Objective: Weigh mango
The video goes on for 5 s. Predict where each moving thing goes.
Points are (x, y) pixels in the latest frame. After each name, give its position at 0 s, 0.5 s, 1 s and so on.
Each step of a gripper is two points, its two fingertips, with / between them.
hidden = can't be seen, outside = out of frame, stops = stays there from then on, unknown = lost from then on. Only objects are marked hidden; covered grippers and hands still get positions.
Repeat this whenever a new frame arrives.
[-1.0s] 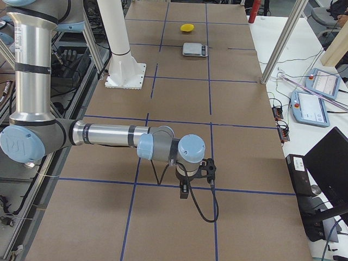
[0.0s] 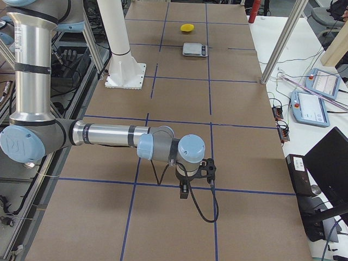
yellow mango: (187, 28) (187, 28) (187, 28) (187, 28) (187, 27) (189, 24) (193, 18) (194, 26) (195, 37) (195, 43) (195, 43)
right gripper: outside outside outside (189, 27)/(189, 23) (188, 29)/(188, 25) (189, 27)/(189, 24) (193, 21)/(193, 18) (194, 29)/(195, 25) (195, 41)/(196, 37) (198, 43)/(198, 39) (201, 38)/(201, 33)

